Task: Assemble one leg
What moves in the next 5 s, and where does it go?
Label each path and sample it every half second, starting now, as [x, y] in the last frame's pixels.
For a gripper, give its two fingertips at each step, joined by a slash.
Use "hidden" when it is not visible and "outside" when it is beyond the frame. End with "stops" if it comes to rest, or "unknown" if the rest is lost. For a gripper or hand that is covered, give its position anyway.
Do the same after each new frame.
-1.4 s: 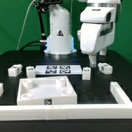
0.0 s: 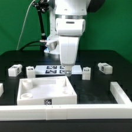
white square tabletop: [47, 91] [47, 91] [47, 91] [47, 91] [47, 92] [47, 92] [59, 93] [76, 93] [83, 94] [87, 95] [90, 96]
gripper: [68, 74]/[69, 67] [58, 78]/[55, 71] [48, 83]/[46, 75] [49, 87]/[47, 78] [49, 84]/[48, 81] [48, 83]/[48, 82] [60, 83]/[60, 83] [78, 84]/[78, 83] [87, 86]/[87, 85] [89, 86]/[89, 85] [89, 89]/[88, 82]

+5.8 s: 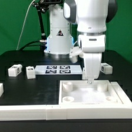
gripper: [91, 83]/[89, 74] [95, 71]/[96, 65] [93, 71]/[101, 65] [101, 67]/[115, 64] [103, 68]/[116, 65] [104, 67]/[117, 64] [100, 68]/[112, 66] [99, 71]/[111, 69] [99, 71]/[111, 69] [103, 70]/[108, 69] [103, 70]/[108, 68]

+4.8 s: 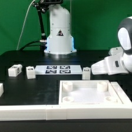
white table leg: hidden hidden [104, 48] [100, 53] [98, 57] [100, 59] [102, 60] [103, 64] [102, 66] [105, 71] [108, 77]
gripper: [103, 70]/[108, 69] [103, 57]/[108, 56] [103, 50]/[109, 49] [101, 55]/[107, 54] [95, 57]/[102, 56] [98, 56]/[106, 55] [98, 57]/[106, 56] [98, 61]/[107, 60] [97, 64]/[106, 62] [100, 68]/[109, 67] [103, 74]/[112, 72]

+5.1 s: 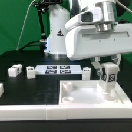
white table leg: [108, 79] [112, 82] [112, 86] [112, 88] [111, 88] [111, 88] [111, 88] [111, 88] [111, 88] [111, 87] [112, 87]
gripper: [104, 75]/[113, 73] [107, 78]/[116, 76] [107, 82]/[116, 80] [108, 84]/[117, 82] [103, 85]/[122, 81] [100, 75]/[120, 71] [101, 78]/[120, 73] [105, 81]/[124, 74] [108, 82]/[119, 78] [109, 82]/[118, 79] [107, 81]/[118, 81]

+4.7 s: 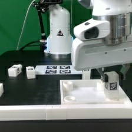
gripper: [108, 81]/[118, 80] [106, 81]/[117, 82] [106, 80]/[116, 83] [107, 80]/[115, 83] [101, 80]/[125, 84] [103, 81]/[128, 81] [103, 84]/[124, 79] [107, 83]/[119, 80] [108, 82]/[118, 81] [107, 81]/[118, 82] [108, 80]/[116, 84]

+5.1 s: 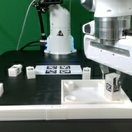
gripper: [108, 80]/[116, 84] [104, 79]/[121, 86] [102, 80]/[127, 83] [101, 82]/[125, 80] [106, 83]/[120, 80] [107, 82]/[118, 82] [108, 81]/[118, 83] [109, 80]/[117, 84] [105, 78]/[125, 85] [102, 80]/[127, 82] [103, 82]/[127, 81]

